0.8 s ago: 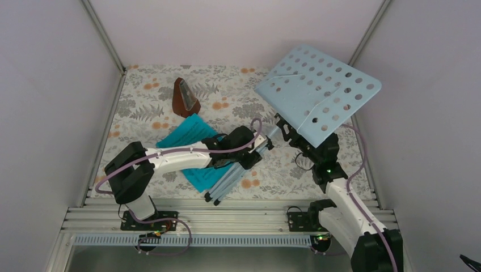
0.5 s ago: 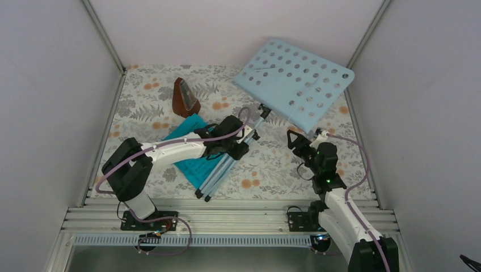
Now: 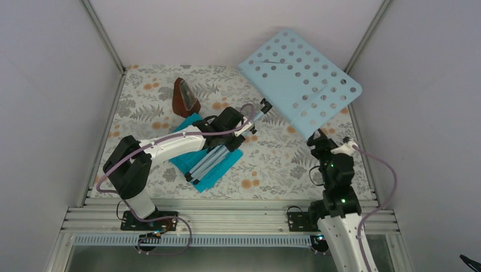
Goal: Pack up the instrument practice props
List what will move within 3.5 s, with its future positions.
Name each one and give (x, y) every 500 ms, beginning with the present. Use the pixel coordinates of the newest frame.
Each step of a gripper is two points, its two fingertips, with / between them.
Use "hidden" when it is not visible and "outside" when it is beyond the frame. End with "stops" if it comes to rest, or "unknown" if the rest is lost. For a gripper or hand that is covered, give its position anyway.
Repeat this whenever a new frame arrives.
light blue music stand: (289, 98) (288, 120) (291, 138) (292, 144) stops
robot's left gripper: (236, 132)/(243, 140) (235, 141)/(240, 150) (244, 149)/(246, 159) (249, 146)/(251, 156) (255, 142)/(257, 155) (260, 126)/(267, 148) (177, 95)/(199, 102) (126, 124)/(148, 117)
robot's right gripper: (316, 127)/(329, 139) (360, 121)/(373, 136) (337, 106)/(357, 118) (327, 109)/(347, 119) (325, 110)/(345, 120) (317, 104)/(340, 112) (321, 104)/(343, 114) (320, 119)/(342, 126)

